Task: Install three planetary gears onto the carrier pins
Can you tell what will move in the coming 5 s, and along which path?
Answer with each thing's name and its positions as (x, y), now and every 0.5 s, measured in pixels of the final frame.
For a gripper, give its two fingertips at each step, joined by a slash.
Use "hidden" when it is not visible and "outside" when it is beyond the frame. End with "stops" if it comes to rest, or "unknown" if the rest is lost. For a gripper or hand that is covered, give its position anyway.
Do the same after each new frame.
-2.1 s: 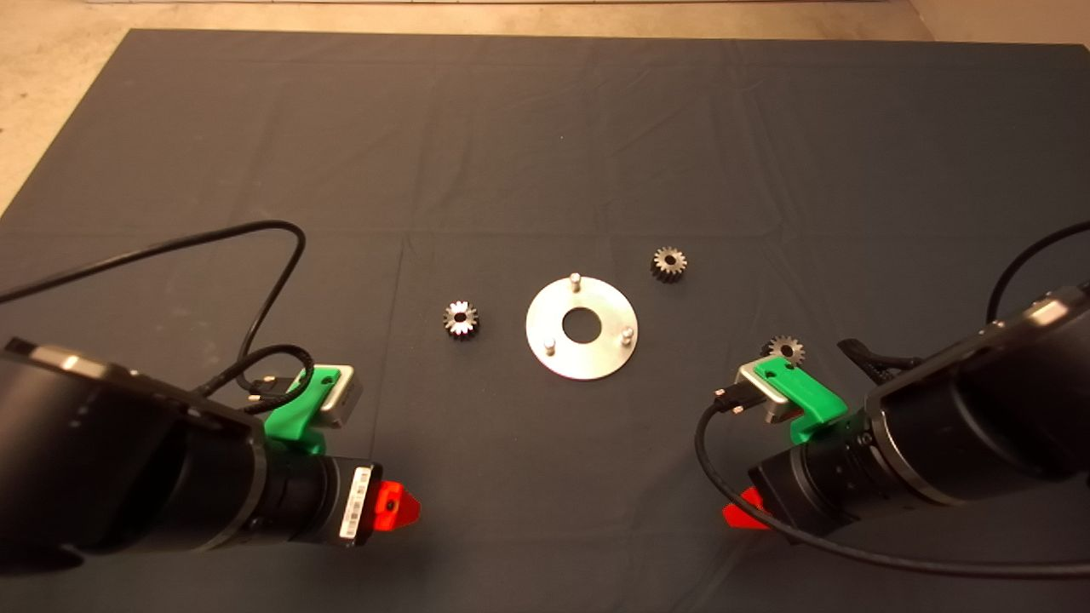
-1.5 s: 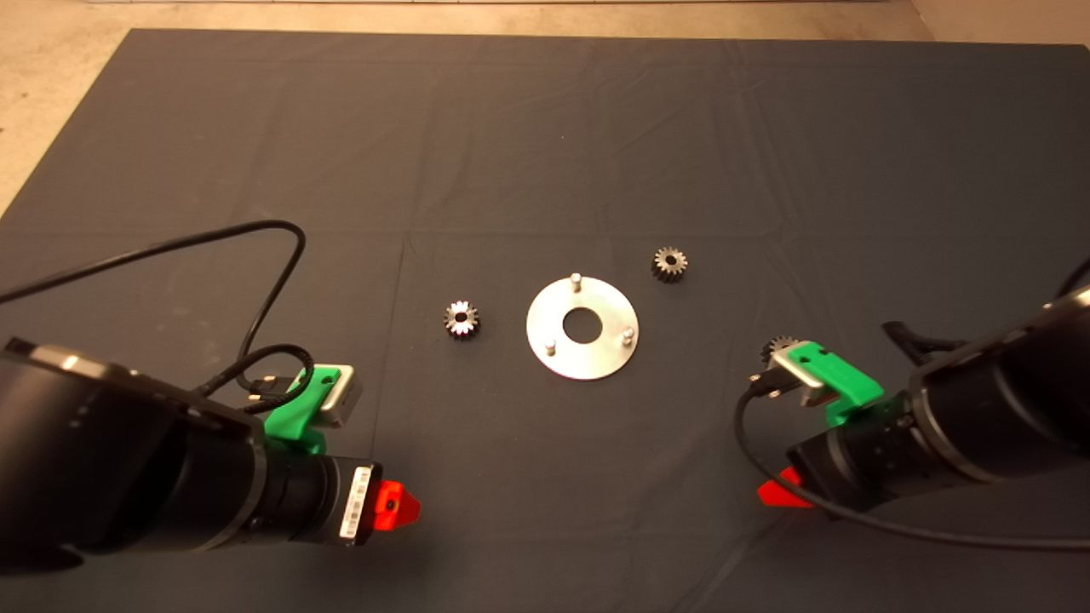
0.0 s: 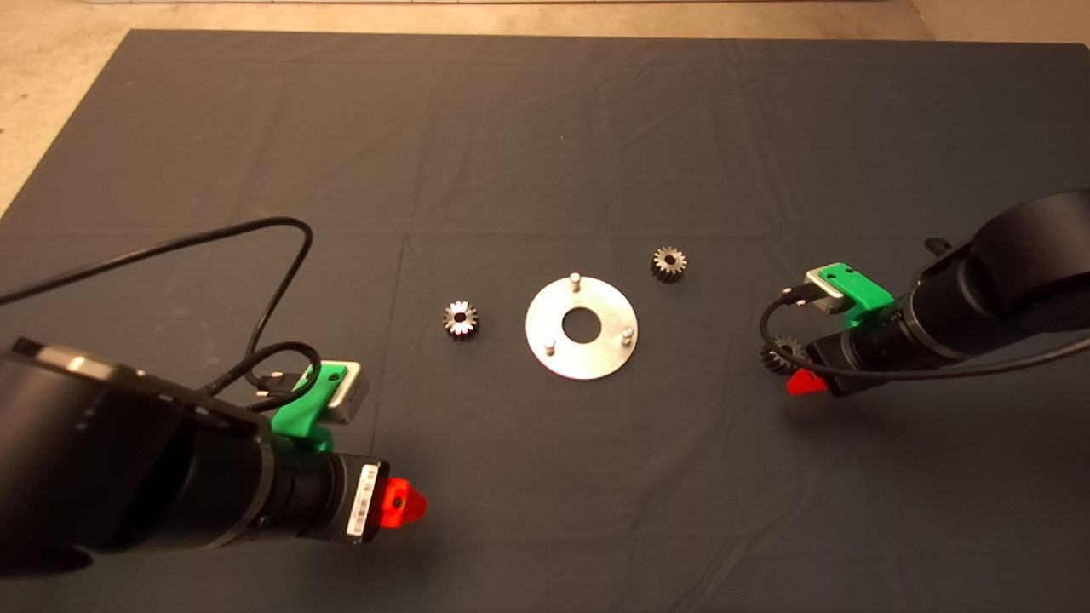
robot's right gripper: (797, 388)/(848, 373) (794, 379)/(845, 366) (788, 375)/(840, 363) (786, 370)/(838, 359) (780, 370)/(830, 359) (777, 364)/(827, 353) (776, 362)/(826, 351) (775, 364)/(825, 353) (773, 364)/(817, 355) (764, 362)/(800, 354) (768, 361)/(798, 354)

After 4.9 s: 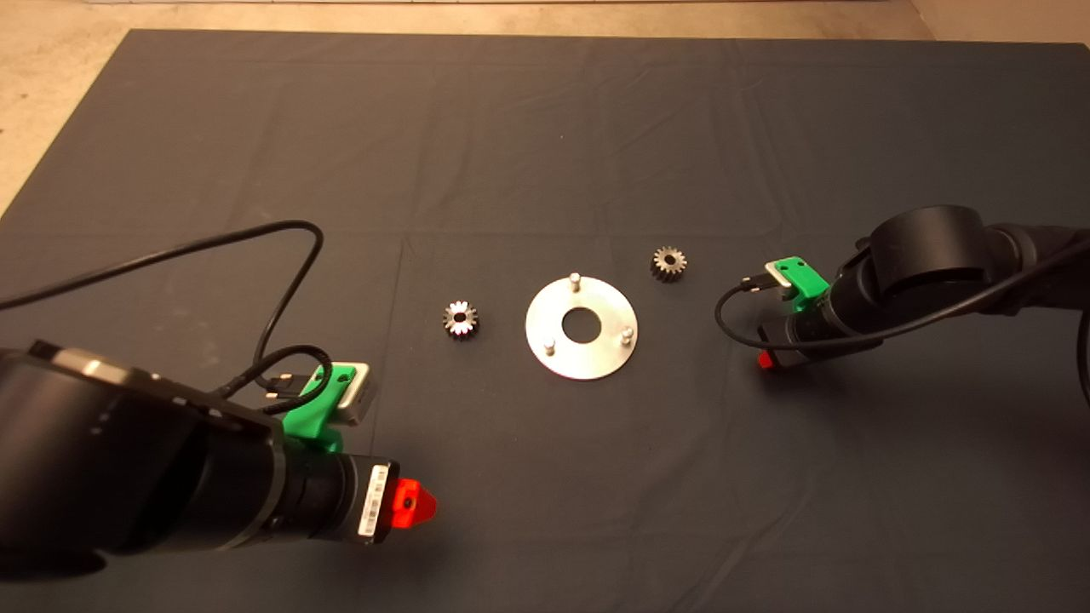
small steel gear: (783, 354) (783, 354) (783, 354) (783, 354) (782, 354) (759, 341) (703, 301) (659, 297) (651, 324) (647, 340) (644, 341)
robot's right gripper: (767, 361)/(799, 354) (770, 360)/(799, 354) (770, 357)/(797, 353) (770, 357)/(795, 353) (770, 358)/(794, 355) (754, 347)/(778, 343) (682, 277)/(706, 271) (647, 301)/(670, 292) (641, 324)/(663, 312) (639, 350)/(660, 336) (637, 347)/(657, 333)

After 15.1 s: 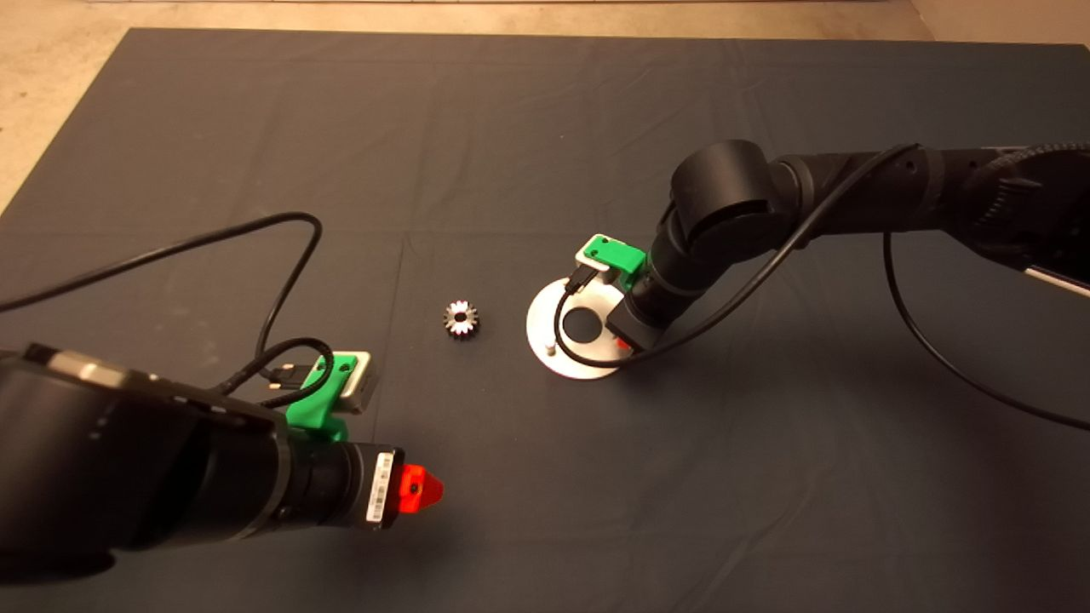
robot's left gripper: (332, 487)/(429, 490) (332, 487)/(429, 490) (332, 487)/(429, 490) (332, 487)/(429, 490) (331, 487)/(428, 490) (331, 487)/(428, 490) (331, 487)/(428, 490) (331, 487)/(428, 490) (331, 487)/(428, 490) (323, 487)/(421, 488) (308, 487)/(407, 484)
robot's right gripper: (625, 339)/(640, 322) (625, 339)/(639, 322) (623, 340)/(640, 320) (623, 340)/(640, 320) (623, 340)/(641, 320) (622, 342)/(642, 318) (618, 346)/(645, 314) (617, 347)/(646, 313) (617, 325)/(649, 290) (641, 291)/(676, 258) (691, 281)/(731, 253)

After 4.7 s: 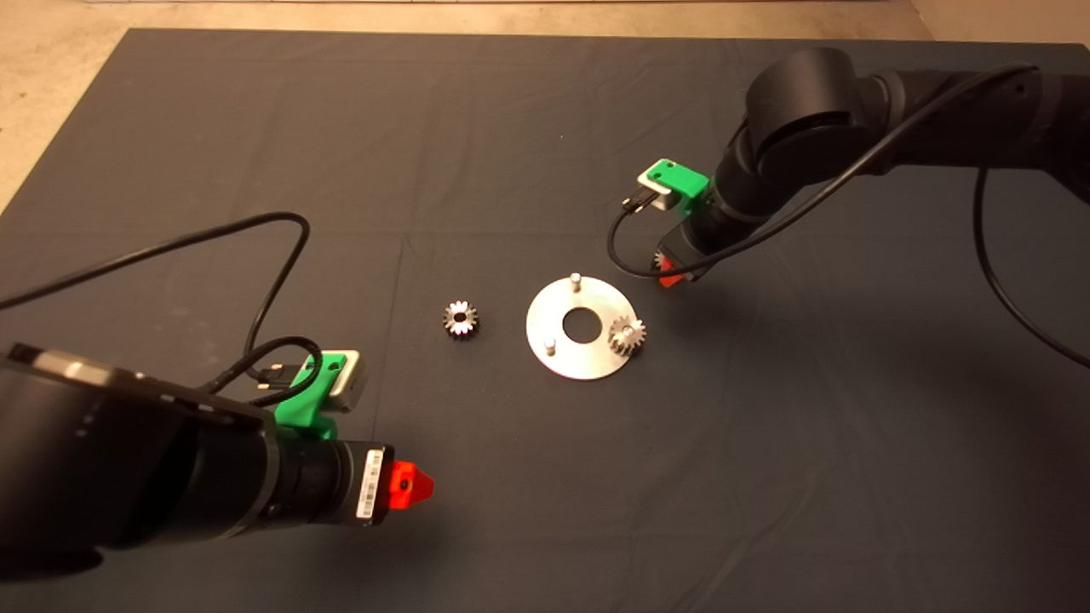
robot's right gripper: (670, 280)/(707, 251) (691, 282)/(734, 254) (673, 287)/(716, 266) (652, 283)/(693, 264) (661, 275)/(703, 258) (655, 278)/(696, 261) (656, 280)/(690, 264) stops

